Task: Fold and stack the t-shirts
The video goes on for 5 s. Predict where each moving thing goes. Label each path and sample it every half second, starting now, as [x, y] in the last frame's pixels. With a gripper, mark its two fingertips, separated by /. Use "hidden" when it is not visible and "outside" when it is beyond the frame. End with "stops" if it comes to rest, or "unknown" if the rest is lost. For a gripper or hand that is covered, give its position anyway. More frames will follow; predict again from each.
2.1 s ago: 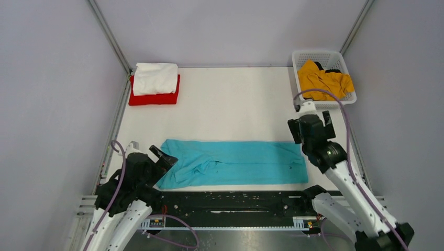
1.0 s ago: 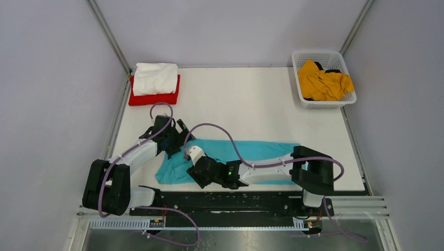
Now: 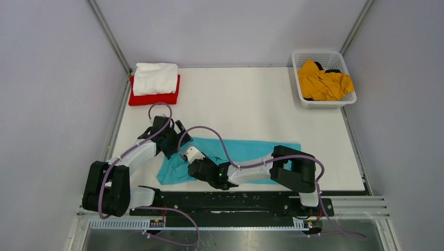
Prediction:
turquoise t-shirt: [231, 162] [231, 162] [231, 162] [231, 162] [231, 162] [230, 161] [227, 151] [223, 142] stops
robot's left gripper: [177, 150]/[192, 139] [176, 150]/[191, 140] [176, 151]/[191, 140] [175, 151]/[190, 140] [174, 151]/[189, 140] [173, 149]/[188, 139] [188, 116]/[202, 105] [226, 86]/[234, 74] [218, 78]/[229, 67] [189, 115]/[204, 107] [200, 133]/[215, 124]
robot's right gripper: [201, 169]/[206, 163] [199, 170]/[205, 164] [202, 166]/[205, 163] [206, 166]/[206, 166] [212, 172]/[213, 171] [215, 176]/[229, 161] [241, 156]/[259, 154] [209, 182]/[222, 174] [219, 165]/[235, 158] [210, 132]/[226, 128] [215, 132]/[231, 133]

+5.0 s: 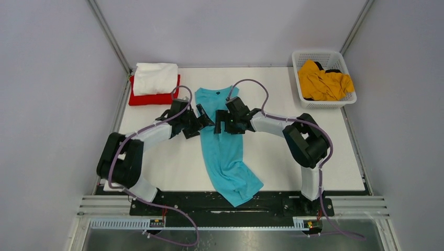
turquoise t-shirt: [223, 144] [226, 134] [227, 131] [228, 130] [228, 130] [229, 137] [230, 143] [232, 130] [232, 124] [232, 122] [232, 120]
robot's left gripper: [200, 133]/[214, 124] [216, 110]/[229, 101] [209, 119]/[224, 110] [189, 161]/[205, 154] [192, 175]/[199, 172] [202, 184]/[203, 184] [205, 193]/[206, 193] [214, 164]/[214, 163] [213, 139]/[214, 139] [215, 130]/[215, 130] [216, 124]/[217, 123]
robot's right gripper: [215, 133]/[231, 133] [223, 121]/[238, 126] [230, 119]/[245, 125] [227, 170]/[243, 169] [227, 182]/[235, 182] [240, 189]/[240, 189] [244, 200]/[244, 200] [245, 175]/[245, 175] [243, 149]/[243, 149] [245, 137]/[246, 138] [247, 131]/[247, 132]

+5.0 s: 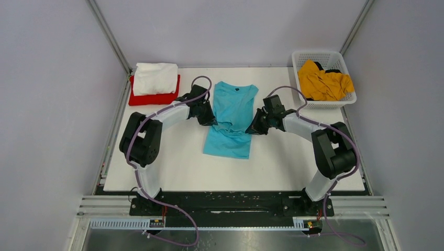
turquoise t-shirt: [232, 120] [232, 120] [232, 120] [232, 120] [232, 120] [230, 137] [226, 150] [226, 148] [226, 147] [226, 145] [227, 142]
robot's left gripper: [216, 124]/[217, 123] [204, 124]/[220, 117] [194, 158]/[210, 151] [206, 151]/[212, 149] [210, 151]/[210, 151] [203, 167]/[204, 166] [198, 164]/[199, 164] [199, 145]/[199, 145] [201, 129]/[201, 129] [206, 122]/[207, 121] [200, 115]/[216, 108]
robot's right gripper: [247, 132]/[247, 132] [243, 126]/[256, 132] [244, 152]/[259, 156] [242, 153]/[251, 155] [245, 155]/[248, 156] [246, 174]/[246, 174] [245, 183]/[245, 183] [248, 164]/[248, 164] [250, 149]/[250, 149] [250, 138]/[250, 138] [248, 117]/[254, 129]

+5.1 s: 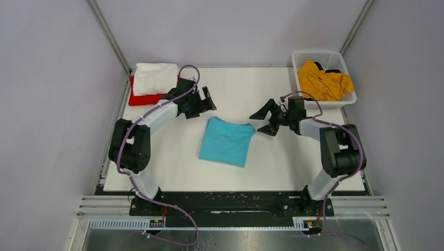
turquoise t-shirt: [227, 141] [227, 142] [228, 143] [229, 140] [207, 111] [183, 87] [172, 74] [166, 69] [159, 69] [155, 73] [154, 75]
robot's left gripper: [200, 115]/[216, 108] [199, 136]/[214, 132] [211, 138]/[220, 138] [216, 133]/[217, 133] [195, 100]/[196, 101] [176, 77]/[177, 77] [170, 64]/[171, 65] [164, 59]/[165, 59] [150, 59]/[152, 59] [141, 63]/[147, 64] [134, 65]/[152, 64]
robot's right gripper: [250, 117]/[258, 129] [264, 130]/[274, 140] [272, 131]/[284, 140] [281, 133]/[296, 140] [285, 134]/[301, 142] [287, 136]/[303, 143] [288, 136]/[305, 144] stops

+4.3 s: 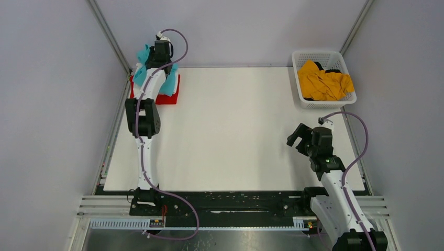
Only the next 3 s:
robot's left gripper: [146, 64]/[148, 64] [130, 61]/[148, 62] [146, 65]/[164, 63] [153, 72]/[170, 69] [153, 68]/[169, 62] [158, 103]/[175, 94] [157, 141]/[174, 131]

